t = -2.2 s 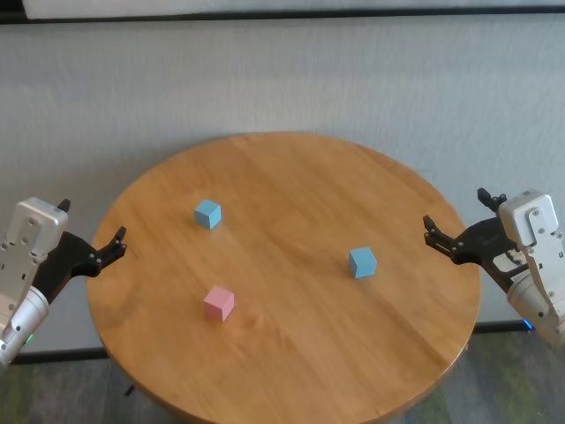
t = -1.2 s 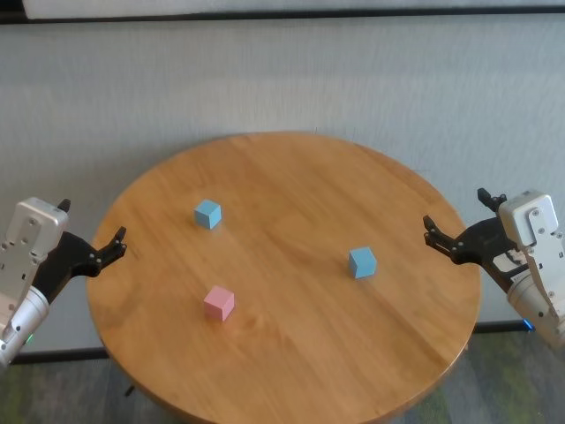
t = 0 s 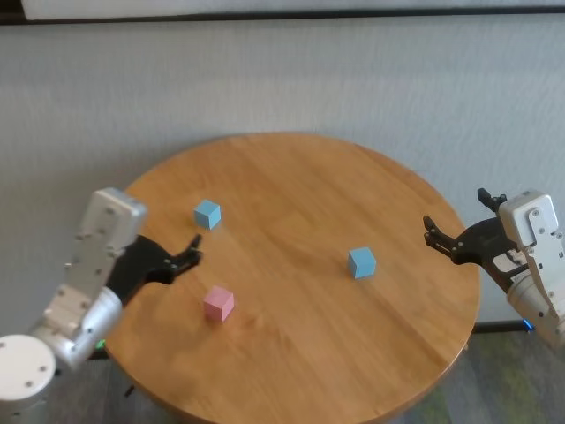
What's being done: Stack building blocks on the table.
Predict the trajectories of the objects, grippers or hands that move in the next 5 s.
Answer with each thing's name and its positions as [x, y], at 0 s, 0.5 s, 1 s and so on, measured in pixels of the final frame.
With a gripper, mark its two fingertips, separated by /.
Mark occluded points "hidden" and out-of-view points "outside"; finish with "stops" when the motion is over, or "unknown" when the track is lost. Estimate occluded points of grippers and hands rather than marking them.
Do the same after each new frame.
robot's left gripper: [138, 208]/[189, 235] [180, 221]/[228, 249] [202, 236]/[250, 264] [211, 251]/[259, 278] [210, 269]/[257, 294] [206, 280]/[253, 303] [201, 284]/[248, 307] [199, 284]/[247, 306] [198, 284]/[246, 306] stops

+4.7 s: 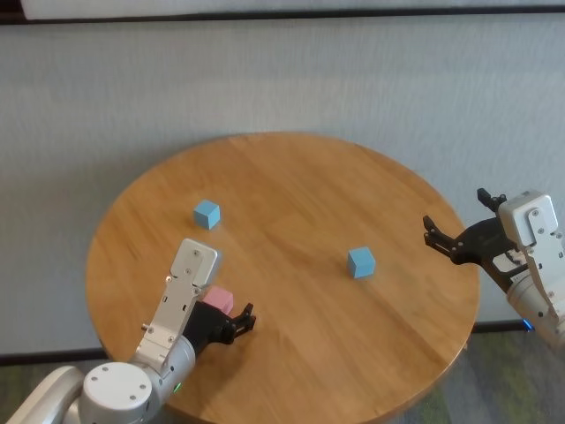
pink cube block: [219, 303] [219, 303] [219, 303] [219, 303] [219, 303] [220, 304] [223, 304] [240, 265] [264, 256] [275, 246] [281, 256]
robot's left gripper: [195, 286]/[243, 307] [195, 285]/[242, 305] [195, 283]/[242, 304] [195, 286]/[242, 306] [197, 289]/[242, 308] [203, 294]/[238, 308] [208, 292]/[230, 301] [230, 260]/[247, 270] [259, 242]/[275, 254] [270, 239]/[284, 251] [275, 246]/[289, 258]

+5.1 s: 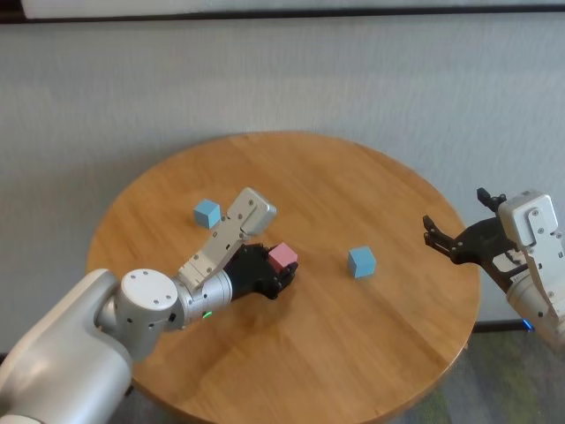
robot's left gripper: [276, 249]/[290, 261] [275, 257]/[289, 269] [269, 253]/[287, 268] [237, 221]/[268, 246] [185, 192]/[226, 224] [182, 192]/[224, 225] [187, 192]/[228, 225] stops
robot's right gripper: [424, 221]/[473, 196] [424, 221]/[473, 196] [424, 221]/[473, 196] [424, 221]/[473, 196] [425, 221]/[473, 196] [430, 225]/[480, 203] [414, 242]/[463, 226] [388, 253]/[435, 236] [374, 256]/[422, 237] [356, 266]/[403, 248] [346, 268]/[393, 252]

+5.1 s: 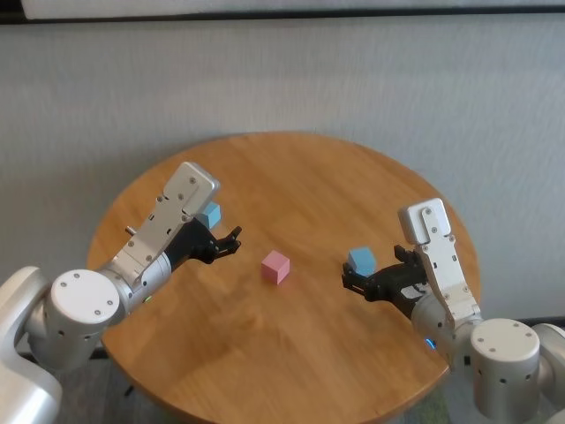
light blue cube block: [362, 262] [362, 262] [362, 262] [362, 262] [362, 262] [362, 262] [362, 262] [366, 262] [344, 246] [313, 251] [306, 246]
robot's right gripper: [345, 268]/[391, 252] [339, 266]/[386, 252] [334, 264]/[381, 251] [334, 262]/[380, 251] [332, 263]/[379, 252] [333, 262]/[377, 250] [344, 261]/[375, 253] [348, 260]/[367, 255] [327, 250]/[344, 243] [301, 254]/[318, 245] [291, 256]/[307, 246]

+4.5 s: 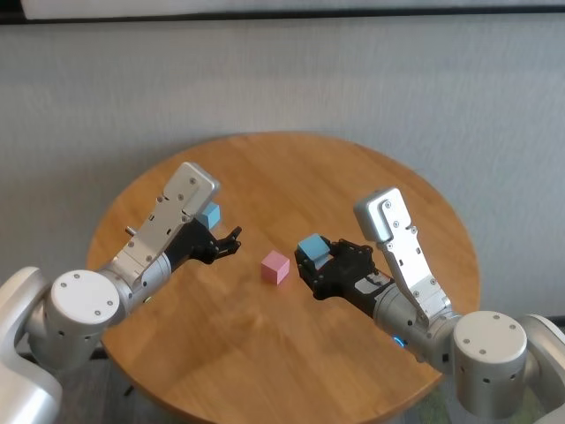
light blue cube block: [313, 251] [306, 246] [298, 241] [291, 237] [281, 247] [271, 249] [270, 247] [271, 248] stops
robot's right gripper: [301, 254]/[318, 245] [291, 256]/[307, 246] [283, 248]/[298, 236] [276, 247]/[290, 234] [266, 254]/[280, 242] [257, 256]/[271, 244] [256, 254]/[270, 243] [257, 255]/[271, 243] [257, 255]/[271, 244] stops

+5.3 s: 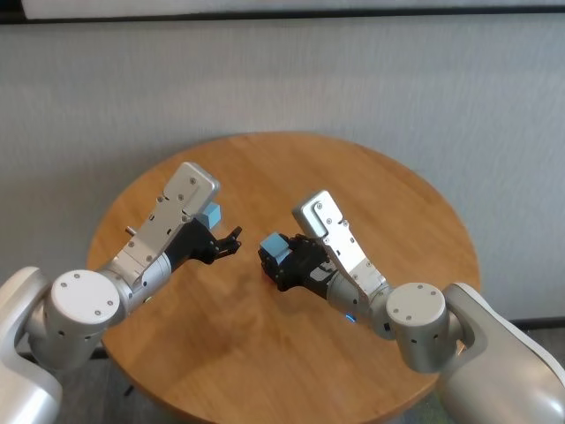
robot's left gripper: [189, 193]/[231, 226] [189, 193]/[231, 226] [190, 193]/[231, 226] [190, 193]/[231, 226] [190, 193]/[231, 226] [189, 192]/[231, 225] [174, 185]/[216, 217] [155, 175]/[198, 203] [168, 171]/[211, 196] [173, 183]/[216, 204] [178, 189]/[221, 208]
robot's right gripper: [260, 257]/[274, 247] [257, 257]/[274, 244] [251, 251]/[279, 230] [264, 226]/[304, 202] [319, 204]/[362, 182] [375, 200]/[420, 179] [389, 202]/[435, 180] [386, 202]/[432, 181] stops

